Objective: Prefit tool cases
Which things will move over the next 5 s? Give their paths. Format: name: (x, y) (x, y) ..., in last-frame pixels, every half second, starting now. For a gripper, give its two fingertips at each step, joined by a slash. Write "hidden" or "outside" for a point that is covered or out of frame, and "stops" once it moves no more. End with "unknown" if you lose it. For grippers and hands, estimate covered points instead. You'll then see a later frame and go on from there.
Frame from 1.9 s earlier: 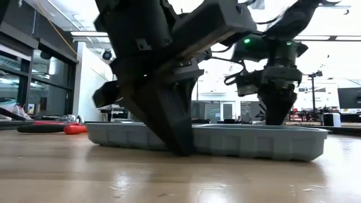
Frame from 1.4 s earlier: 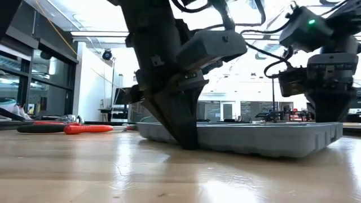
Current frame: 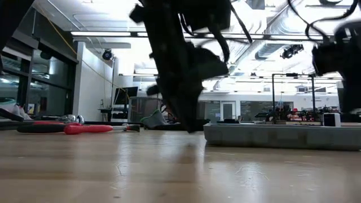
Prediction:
gray plastic tool case: (285, 137) (285, 137) (285, 137) (285, 137) (285, 137) (285, 137) (285, 137) (291, 136) (293, 136) stops
robot's left gripper: (193, 130)/(193, 130) (214, 53)/(214, 53) (149, 27)/(149, 27) (129, 31)/(129, 31) (131, 35)/(131, 35) (130, 37)/(130, 37) (132, 38)/(132, 38) (127, 39)/(127, 39) (124, 39)/(124, 39) (131, 42)/(131, 42) (131, 43)/(131, 43)
robot's right gripper: (346, 114)/(346, 114) (257, 34)/(257, 34) (203, 65)/(203, 65) (162, 59)/(162, 59) (165, 70)/(165, 70) (188, 58)/(188, 58) (180, 60)/(180, 60) (181, 53)/(181, 53) (177, 80)/(177, 80) (182, 53)/(182, 53) (176, 75)/(176, 75)

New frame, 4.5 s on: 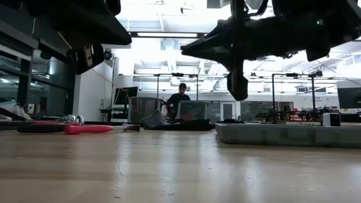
gray plastic tool case: (294, 135) (294, 135) (290, 136) (291, 136) (292, 135) (292, 135) (292, 135) (271, 134) (227, 136) (202, 136) (202, 136)
robot's left gripper: (131, 42)/(131, 42) (131, 43)/(131, 43) (126, 51)/(126, 51) (126, 51)/(126, 51) (125, 54)/(125, 54) (160, 68)/(160, 68) (206, 122)/(206, 122) (202, 136)/(202, 136) (139, 116)/(139, 116) (83, 100)/(83, 100) (102, 99)/(102, 99)
robot's right gripper: (182, 53)/(182, 53) (176, 75)/(176, 75) (172, 83)/(172, 83) (182, 94)/(182, 94) (185, 93)/(185, 93) (256, 76)/(256, 76) (340, 110)/(340, 110) (330, 137)/(330, 137) (303, 121)/(303, 121) (275, 92)/(275, 92) (244, 94)/(244, 94)

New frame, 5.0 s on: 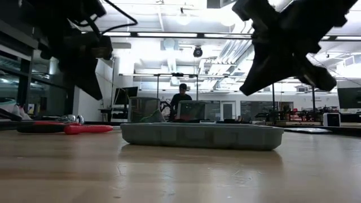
gray plastic tool case: (202, 136) (202, 136) (202, 136) (202, 136) (202, 136) (202, 136) (202, 136) (202, 136) (199, 136) (194, 136) (192, 136)
red-handled ratchet wrench: (58, 122) (58, 122) (56, 123) (55, 122) (90, 101) (115, 87) (146, 76) (164, 101) (177, 114) (188, 117) (189, 123)
chrome socket extension bar: hidden hidden hidden hidden hidden (121, 134) (129, 134) stops
black-handled tool: (59, 129) (59, 129) (56, 129) (52, 130) stops
robot's left gripper: (102, 99)/(102, 99) (90, 115)/(89, 116) (76, 130)/(74, 131) (77, 135)/(77, 135) (108, 103)/(108, 103) (140, 84)/(140, 84) (168, 71)/(168, 71) (209, 102)/(209, 102) (200, 112)/(199, 112) (214, 114)/(214, 114) (211, 119)/(211, 117)
robot's right gripper: (244, 94)/(244, 94) (250, 89)/(250, 89) (255, 92)/(255, 92) (261, 92)/(261, 92) (263, 93)/(263, 93) (264, 91)/(264, 91) (264, 90)/(264, 90) (276, 71)/(276, 71) (279, 73)/(279, 74) (279, 74)/(279, 74) (276, 72)/(276, 72)

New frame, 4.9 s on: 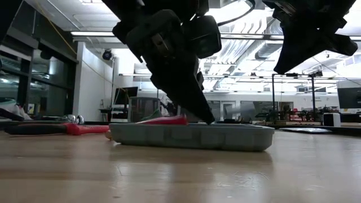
gray plastic tool case: (192, 136) (192, 136) (195, 137) (201, 138) (202, 138) (201, 137) (200, 137) (198, 137) (212, 136) (217, 135) (217, 135)
red-handled ratchet wrench: (190, 122) (188, 128) (188, 128) (190, 128) (190, 128) (188, 127) (187, 127) (186, 127) (197, 127) (202, 127) (203, 127)
chrome socket extension bar: (129, 134) (129, 134) (129, 134) (129, 134) (129, 134) (129, 134) (128, 134) (128, 134) (121, 134) (117, 120) (150, 85)
robot's left gripper: (211, 121)/(211, 120) (196, 103)/(195, 100) (154, 124)/(154, 124) (163, 137)/(163, 137) (165, 137)/(165, 137) (157, 81)/(157, 81) (124, 117)/(125, 116) (122, 139)/(130, 135) (110, 148)/(111, 148) (111, 127)/(112, 126) (147, 88)/(147, 87)
robot's right gripper: (278, 73)/(278, 73) (253, 69)/(253, 69) (215, 118)/(215, 118) (232, 149)/(232, 149) (236, 153)/(236, 153) (234, 152)/(234, 152) (230, 149)/(230, 149) (230, 149)/(230, 149) (227, 133)/(227, 133) (225, 69)/(225, 69) (226, 45)/(226, 45)

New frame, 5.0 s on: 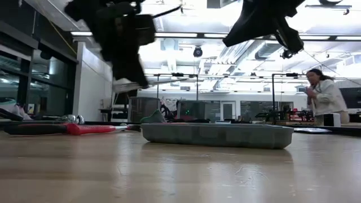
chrome socket extension bar: (150, 85) (200, 105) (218, 117) (219, 123) (216, 123) (212, 125) hidden hidden hidden hidden hidden
robot's left gripper: (147, 88)/(147, 87) (196, 107)/(195, 107) (207, 118)/(207, 118) (207, 126)/(207, 127) (208, 123)/(207, 125) (206, 120)/(206, 123) (198, 111)/(198, 111) (171, 70)/(172, 66) (133, 94)/(134, 89) stops
robot's right gripper: (226, 45)/(226, 45) (225, 46)/(225, 46) (231, 43)/(231, 43) (232, 44)/(232, 44) (234, 46)/(234, 46) (236, 49)/(236, 49) (236, 52)/(236, 52) (206, 93)/(206, 93) (204, 128)/(204, 128) (196, 113)/(196, 113) (204, 119)/(204, 119)

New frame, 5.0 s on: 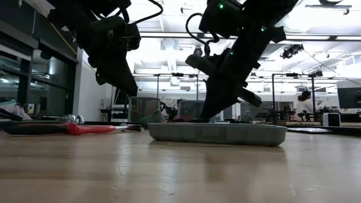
gray plastic tool case: (217, 134) (211, 134) (229, 135) (229, 135) (229, 135) (229, 135) (229, 135) (229, 135) (227, 135) (228, 136) (219, 137)
red-handled ratchet wrench: (206, 126) (200, 126) (217, 127) (217, 127) (217, 127) (217, 127) (217, 127) (217, 127) (214, 127) (212, 127) (203, 127)
robot's left gripper: (135, 93)/(136, 89) (135, 93)/(137, 89) (135, 93)/(137, 89) (138, 93)/(141, 89) (155, 93)/(159, 87) (151, 126)/(152, 121) (153, 128)/(156, 125) (157, 143)/(160, 139) (159, 142)/(163, 138) (135, 155)/(137, 150) (110, 126)/(112, 122)
robot's right gripper: (204, 119)/(204, 119) (208, 136)/(208, 136) (208, 99)/(208, 99) (242, 64)/(242, 64) (257, 73)/(257, 73) (299, 109)/(299, 109) (313, 131)/(313, 131) (302, 138)/(302, 138) (271, 132)/(271, 132) (259, 134)/(259, 134) (258, 136)/(258, 136)

